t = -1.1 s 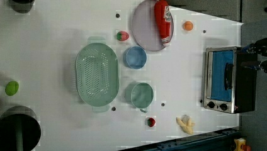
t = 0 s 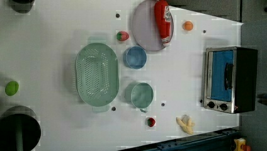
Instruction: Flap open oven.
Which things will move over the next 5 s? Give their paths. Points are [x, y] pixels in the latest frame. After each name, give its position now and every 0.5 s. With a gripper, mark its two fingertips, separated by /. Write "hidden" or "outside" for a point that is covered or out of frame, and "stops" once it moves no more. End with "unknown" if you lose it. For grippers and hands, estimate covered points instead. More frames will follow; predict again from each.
blue oven door with black handle: [222, 76] [222, 76] [222, 76] [222, 76] [222, 76] [222, 76] [220, 76] [212, 76] [206, 75] [204, 75] [201, 75]
robot gripper: [257, 96]/[259, 101] [244, 89]/[247, 92] [239, 85]/[241, 87] [235, 80]/[237, 82] [232, 79]/[234, 80] [230, 78]/[232, 80] [226, 78]/[228, 79] [209, 77]/[211, 78] [201, 75]/[202, 76] [212, 70]/[214, 73] [224, 66]/[226, 70]

